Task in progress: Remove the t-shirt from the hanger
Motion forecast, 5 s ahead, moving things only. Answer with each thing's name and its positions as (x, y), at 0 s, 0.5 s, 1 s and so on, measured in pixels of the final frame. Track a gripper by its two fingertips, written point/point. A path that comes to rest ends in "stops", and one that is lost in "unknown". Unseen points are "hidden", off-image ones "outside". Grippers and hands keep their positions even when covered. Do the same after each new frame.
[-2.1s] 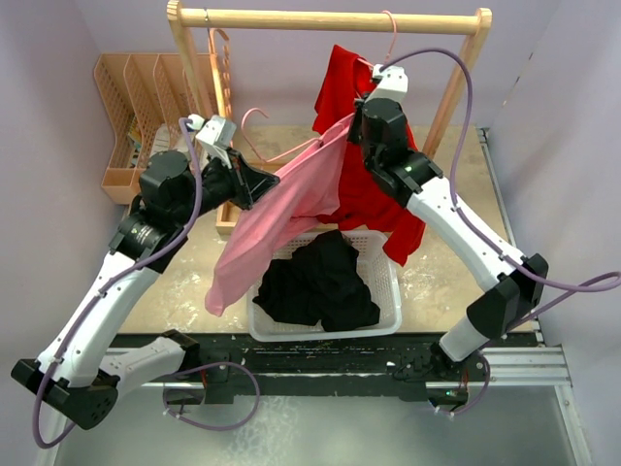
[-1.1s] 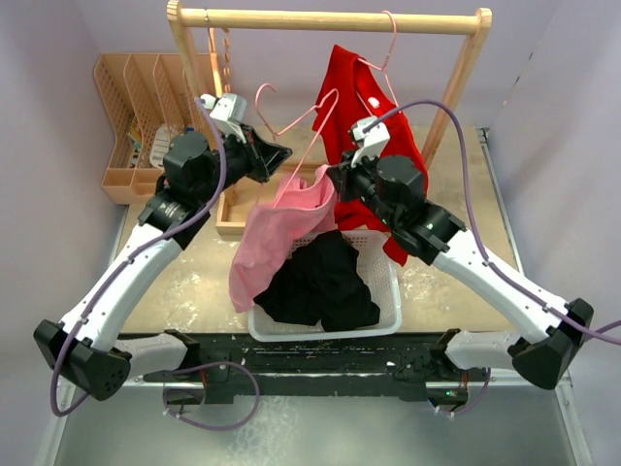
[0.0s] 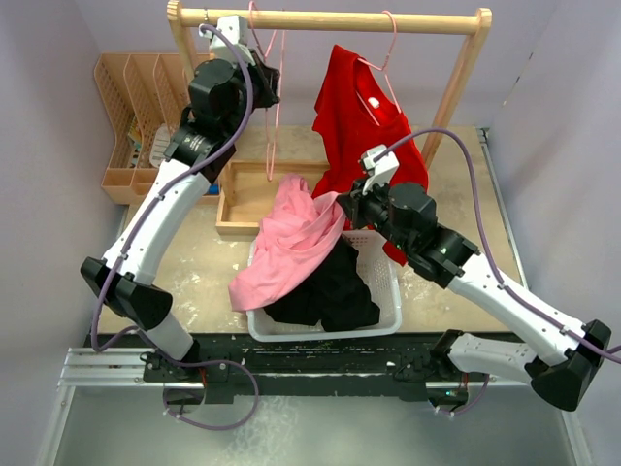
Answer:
pink t-shirt: (288, 242) (289, 242) (289, 241) (295, 222) (362, 166) (372, 188) (408, 220) (372, 232) (314, 250) (315, 275) (311, 280)
pink wire hanger: (269, 78) (260, 82) (262, 89) (255, 90) (256, 83) (256, 83) (258, 84) (258, 84) (260, 86) (258, 90) (262, 95)
orange arched hanger: (219, 89) (219, 89) (217, 87) (220, 84) (211, 81) (210, 81) (213, 83) (216, 86) (223, 89) (222, 90) (228, 91)
robot's left gripper: (277, 72)/(277, 72) (266, 74)/(266, 74) (240, 84)/(275, 80) (237, 78)/(275, 77) (225, 90)/(263, 95) (210, 102)/(248, 108) (213, 108)/(252, 113) (225, 123)/(261, 128) (208, 133)/(245, 139) (215, 143)/(251, 149) (217, 154)/(252, 160)
robot's right gripper: (338, 195)/(338, 195) (341, 195)/(341, 195) (345, 186)/(345, 186) (350, 148)/(350, 148) (387, 40)/(387, 40) (426, 55)/(426, 55) (522, 75)/(522, 75) (353, 109)/(353, 109) (292, 172)/(292, 172) (342, 234)/(342, 234) (367, 260)/(372, 259)

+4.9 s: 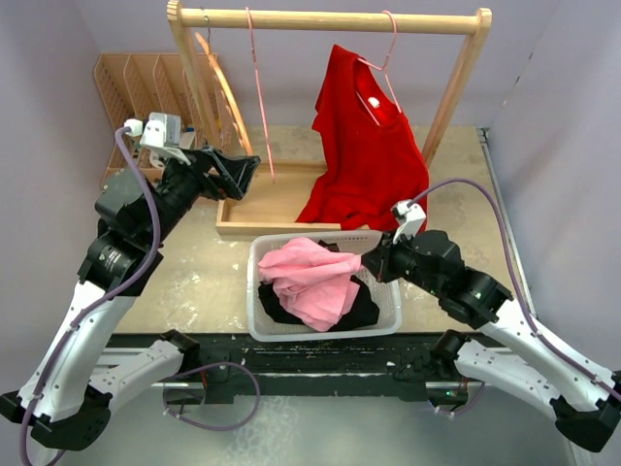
robot's left gripper: (222, 150)/(257, 157) (215, 160)/(250, 166) (215, 171)/(249, 173) (204, 176)/(237, 171) (225, 156)/(258, 171) (247, 102)/(279, 127) (307, 81)/(339, 108) (351, 67)/(382, 94) (341, 55)/(368, 72) (351, 65)/(381, 77) (362, 69)/(392, 79)
robot's right gripper: (360, 256)/(360, 256) (362, 245)/(374, 242) (325, 249)/(327, 248) (313, 274)/(313, 274) (315, 277)/(315, 277) (332, 231)/(333, 230) (412, 179)/(413, 179) (440, 142)/(440, 142) (426, 121)/(426, 121) (404, 122)/(404, 122) (384, 129)/(384, 129)

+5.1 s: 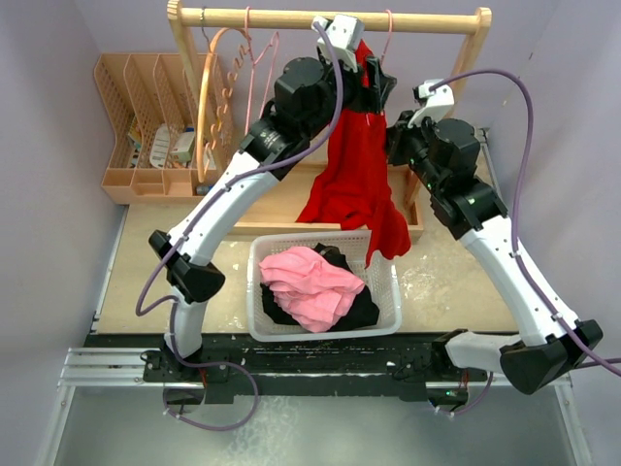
red t-shirt: (358, 162) (356, 163) (353, 161) (353, 153) (357, 145) (349, 143) (331, 155) (316, 176) (316, 186) (317, 192) (320, 197)
pink wire hanger: (376, 94) (375, 94) (374, 95) (370, 91) (368, 81) (357, 81) (333, 100) (315, 133) (319, 145) (321, 153) (319, 162)
robot's left gripper: (365, 70)/(394, 79) (372, 73)/(387, 77) (380, 72)/(384, 73) (382, 70)/(382, 70) (379, 57)/(379, 57) (364, 56)/(364, 56) (334, 76)/(334, 76) (316, 115)/(316, 115) (323, 125)/(323, 125) (327, 135)/(327, 135) (322, 147)/(322, 147)
robot's right gripper: (382, 130)/(382, 130) (371, 135)/(371, 135) (371, 143)/(371, 143) (373, 148)/(373, 148) (382, 150)/(382, 150) (385, 152)/(385, 152) (380, 137)/(389, 136) (349, 123)/(361, 121) (340, 126)/(357, 123) (344, 126)/(353, 125) (374, 122)/(374, 122)

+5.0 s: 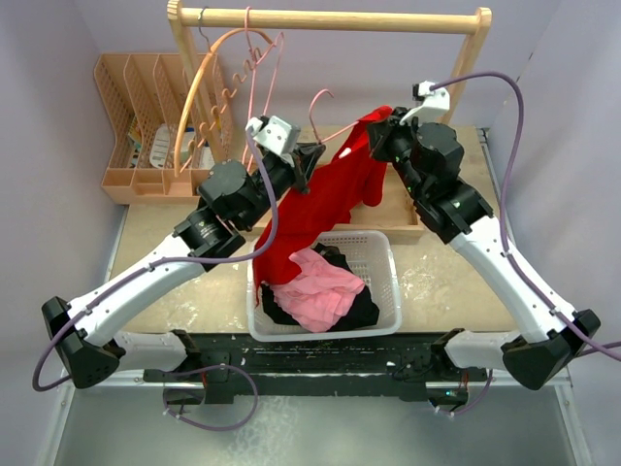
red t-shirt: (319, 197) (327, 202) (333, 207) (334, 219) (334, 225) (334, 228) (334, 229) (334, 227) (351, 203) (370, 182) (376, 186)
pink wire hanger: (319, 161) (321, 172) (323, 180) (339, 119) (334, 83) (317, 66) (311, 66) (310, 80) (313, 90) (317, 94) (318, 93)
robot's left gripper: (323, 145)/(323, 145) (315, 176)/(315, 176) (308, 184)/(308, 184) (335, 123)/(335, 123) (332, 89)/(332, 89) (308, 51)/(308, 51) (314, 61)/(314, 61) (297, 76)/(317, 80) (261, 73)/(304, 79) (253, 106)/(292, 117) (218, 113)/(258, 125)
robot's right gripper: (371, 123)/(371, 123) (414, 109)/(414, 109) (406, 131)/(406, 131) (397, 143)/(397, 143) (391, 159)/(391, 159) (385, 166)/(385, 166) (382, 168)/(382, 168) (386, 165)/(386, 165) (398, 121)/(398, 121) (403, 56)/(403, 56) (423, 36)/(423, 36)

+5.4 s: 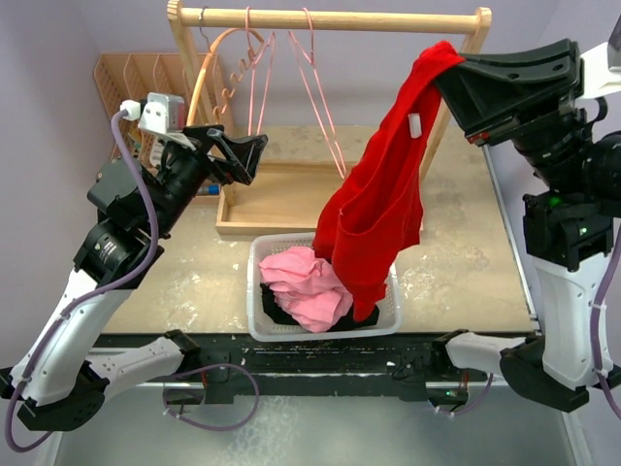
red t-shirt: (380, 189) (402, 215) (400, 242) (383, 242) (362, 242) (333, 268) (330, 279) stops
pink wire hanger: (318, 92) (311, 95) (309, 95) (311, 95) (309, 95) (314, 95) (307, 95) (307, 95) (310, 94) (305, 94) (311, 93)
robot's left gripper: (224, 125)/(264, 135) (212, 135)/(252, 143) (218, 140)/(256, 146) (224, 147)/(262, 153) (212, 157)/(250, 163) (206, 166)/(245, 170) (202, 176)/(240, 179) (206, 185)/(244, 187) (213, 198)/(250, 198) (217, 229)/(252, 225) (224, 249)/(255, 241)
robot's right gripper: (430, 52)/(430, 52) (440, 104)/(440, 104) (439, 127)/(439, 127) (412, 119)/(412, 119) (353, 120)/(353, 120) (279, 193)/(279, 193) (303, 246)/(303, 246) (338, 277)/(338, 277) (342, 297)/(342, 297) (340, 292)/(340, 291) (349, 261)/(353, 259)

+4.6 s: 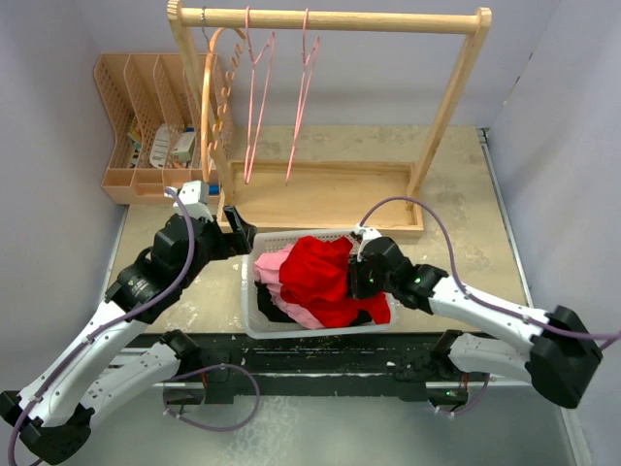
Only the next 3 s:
robot's left gripper: (220, 232)/(254, 228) (222, 246)/(253, 238) (218, 250)/(250, 243) (197, 256)/(231, 247) (182, 263)/(215, 249) (188, 265)/(219, 250) (188, 264)/(219, 250)
robot's right gripper: (341, 289)/(343, 289) (349, 260)/(351, 259) (373, 233)/(374, 233) (453, 222)/(454, 223) (455, 232)/(456, 233) stops

